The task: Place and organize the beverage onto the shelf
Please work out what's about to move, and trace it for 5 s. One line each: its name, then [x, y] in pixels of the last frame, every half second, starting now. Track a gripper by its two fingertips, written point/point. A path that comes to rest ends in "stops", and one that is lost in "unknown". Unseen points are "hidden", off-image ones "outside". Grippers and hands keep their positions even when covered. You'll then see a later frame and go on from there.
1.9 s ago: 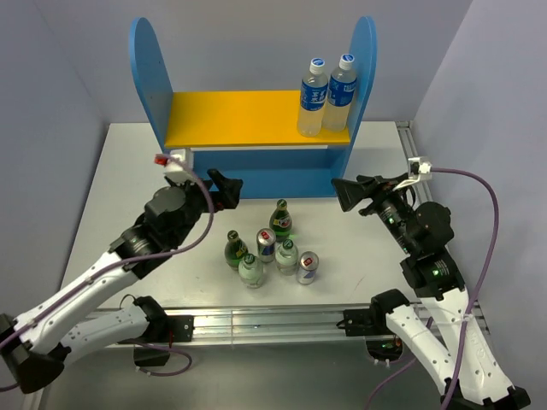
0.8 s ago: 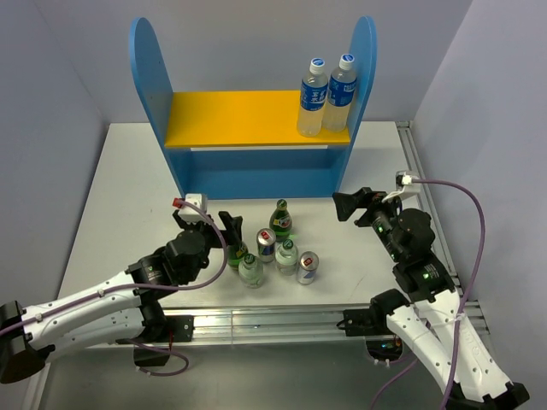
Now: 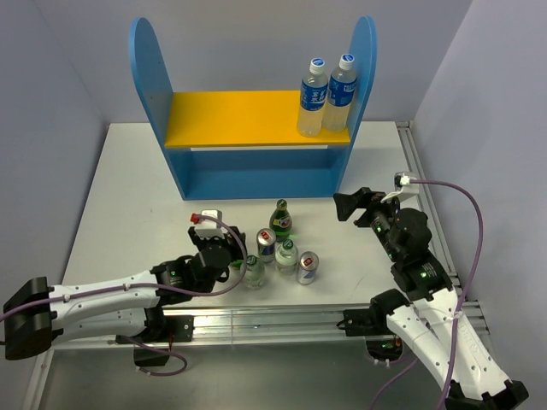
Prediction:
green glass bottle: [236, 251] hidden hidden [234, 238] [233, 241] [237, 248] hidden hidden [232, 205] [216, 128] [200, 106]
robot's left gripper: [218, 234]/[243, 234] [220, 232]/[233, 231] [218, 227]/[231, 227] [230, 188]/[230, 188] [203, 207]/[235, 205] [217, 223]/[244, 223] [222, 223]/[233, 222] [221, 221]/[232, 220] [221, 179]/[233, 179] [198, 97]/[211, 96] [187, 74]/[199, 73]

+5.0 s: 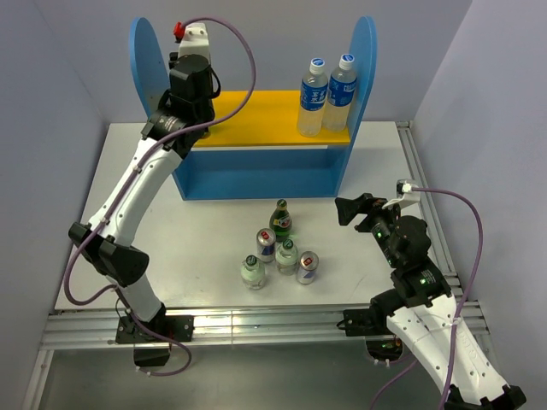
green glass bottle: [199, 105] hidden [176, 102] stops
robot's left gripper: [185, 74]/[197, 73] [162, 74]/[174, 72] [153, 79]/[189, 71] [183, 110]/[224, 106] [241, 197]/[273, 205] [265, 201]/[294, 210] [269, 204]/[293, 210] [276, 208]/[288, 211] [275, 207]/[287, 210] [268, 199]/[280, 202] [256, 170]/[268, 172]

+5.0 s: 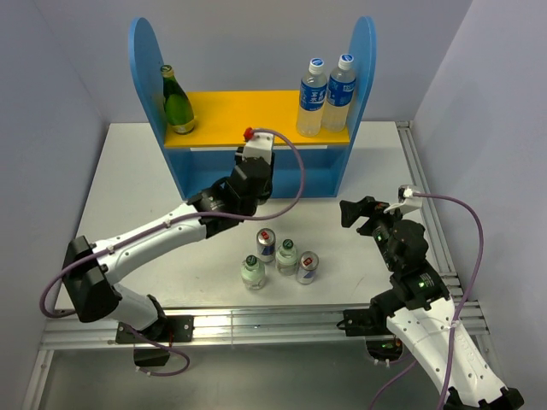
green glass bottle: hidden [248, 154] [233, 127] [218, 107] [207, 102] stops
robot's left gripper: [253, 163]/[266, 165] [240, 129]/[254, 131] [221, 97]/[235, 98] [208, 84]/[220, 85] [193, 78]/[205, 77] [177, 74]/[211, 69] [210, 133]/[248, 135] [224, 246]/[256, 252] [230, 264]/[259, 269] [234, 272]/[264, 277] [238, 277]/[266, 281]

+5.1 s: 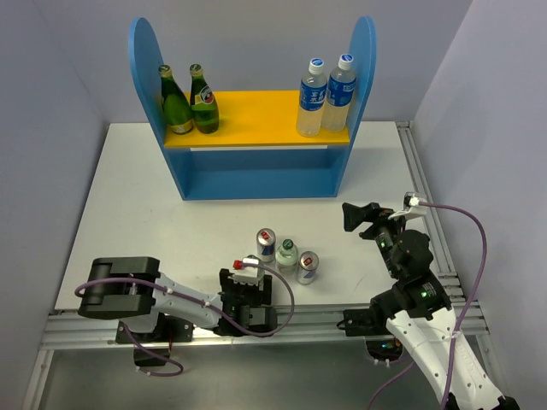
small clear glass bottle: [253, 272] [250, 265] [243, 262] [232, 254] hidden hidden hidden hidden hidden hidden [203, 167]
robot's left gripper: [238, 274]/[266, 278] [244, 265]/[265, 266] [236, 265]/[257, 266] [220, 246]/[242, 245] [201, 204]/[222, 200] [203, 182]/[223, 179] [197, 180]/[215, 176] [196, 177]/[214, 171] [193, 173]/[215, 166] [195, 177]/[219, 170] [202, 188]/[228, 182]

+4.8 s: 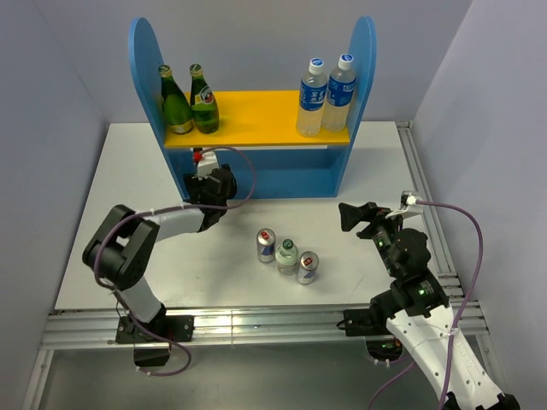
robot's left gripper: [198, 188]/[223, 182] [215, 215]/[243, 210] [243, 271]/[269, 279] [270, 258]/[295, 267] [282, 245]/[304, 253] [282, 247]/[303, 255] [264, 262]/[286, 270] [213, 233]/[235, 232] [215, 202]/[235, 201] [223, 176]/[243, 175] [215, 169]/[235, 167]

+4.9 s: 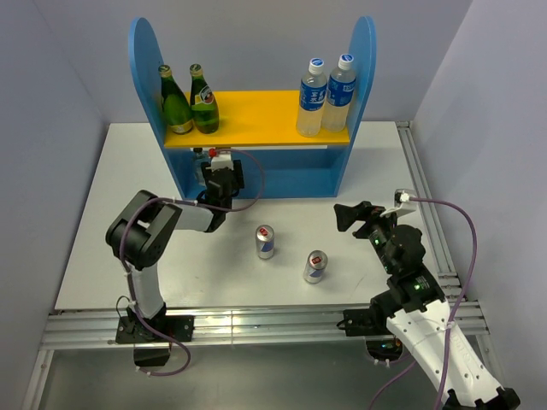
silver and blue can: [265, 242] [265, 242] [265, 242] [265, 242] [265, 242] [265, 242] [265, 242] [265, 241] [265, 233] [266, 215] [264, 209]
robot's left gripper: [217, 171]/[237, 169] [214, 165]/[233, 163] [216, 165]/[237, 163] [216, 170]/[242, 168] [215, 172]/[243, 169] [220, 209]/[250, 211] [234, 258]/[262, 267] [246, 253]/[271, 259] [260, 234]/[275, 237] [262, 215]/[276, 218] [259, 209]/[273, 211]
robot's right gripper: [336, 205]/[360, 207] [334, 204]/[359, 207] [335, 204]/[359, 206] [337, 203]/[361, 206] [337, 205]/[361, 207] [338, 205]/[362, 207] [338, 205]/[362, 208] [337, 205]/[362, 208] [336, 207]/[360, 210] [337, 218]/[359, 221] [315, 245]/[341, 247]

